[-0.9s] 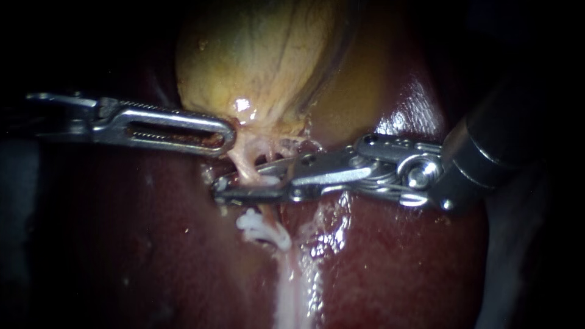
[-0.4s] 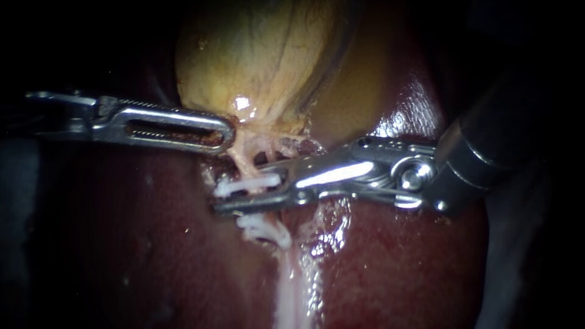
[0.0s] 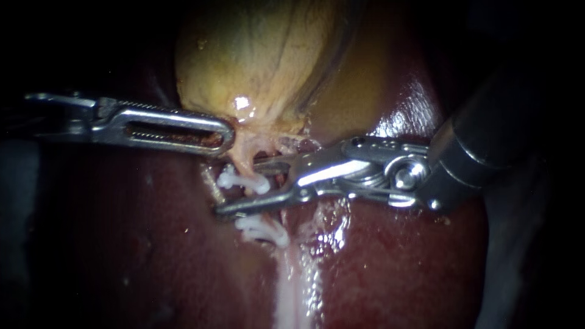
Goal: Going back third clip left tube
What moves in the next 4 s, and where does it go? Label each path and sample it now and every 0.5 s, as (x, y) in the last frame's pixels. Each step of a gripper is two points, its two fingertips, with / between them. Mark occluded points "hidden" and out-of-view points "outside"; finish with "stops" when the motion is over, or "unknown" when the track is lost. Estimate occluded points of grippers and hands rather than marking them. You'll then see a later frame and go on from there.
white surgical clip: (243, 181) (248, 183) (245, 183) (244, 182) (245, 182) (244, 181) (243, 181) (253, 184) (266, 187)
left gripper: (234, 133)/(230, 142) (232, 135)/(229, 144) (234, 134)/(230, 143) (236, 134)/(233, 143) (238, 135)/(234, 144) (237, 134)/(233, 143) (235, 133)/(232, 142) (251, 133)/(247, 142) (272, 136)/(268, 145)
right gripper: (226, 172)/(215, 213) (238, 167)/(229, 211) (235, 168)/(224, 217) (232, 169)/(216, 218) (246, 166)/(230, 215) (288, 161)/(281, 214) (331, 156)/(332, 213) (351, 157)/(355, 216) (357, 157)/(361, 218)

